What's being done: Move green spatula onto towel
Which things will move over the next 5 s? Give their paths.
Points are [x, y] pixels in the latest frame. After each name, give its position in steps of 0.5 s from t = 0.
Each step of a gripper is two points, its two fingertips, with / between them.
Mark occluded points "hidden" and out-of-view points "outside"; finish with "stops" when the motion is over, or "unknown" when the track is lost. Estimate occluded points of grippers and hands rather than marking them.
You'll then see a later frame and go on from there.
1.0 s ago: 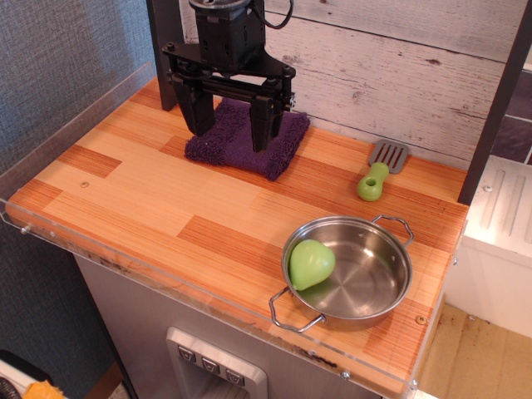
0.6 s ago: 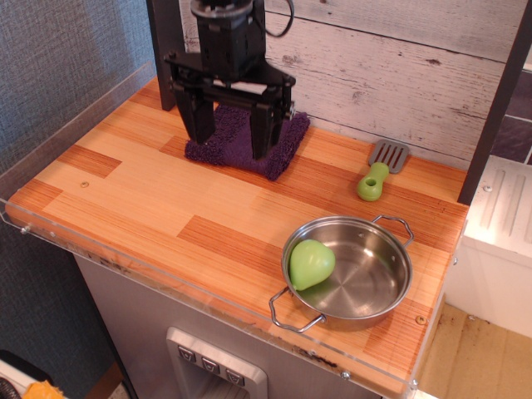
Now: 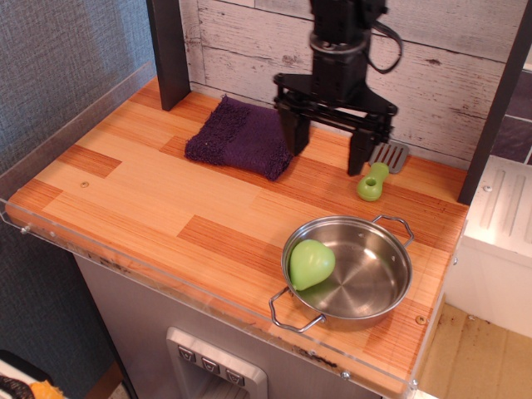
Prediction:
green-handled spatula: [382, 168] [382, 168] [382, 168] [383, 169] [382, 171] [363, 92] [273, 65] [242, 96] [225, 122] stops
black robot gripper: [296, 153]/[353, 174] [318, 165]/[376, 184] [342, 179]/[400, 196] [347, 193]/[389, 206] [350, 204]/[382, 214] [328, 121]/[364, 130] [242, 91]/[271, 101] [209, 116]/[240, 126] [191, 134]/[225, 146] [187, 123]/[240, 139] [176, 101]/[235, 119]

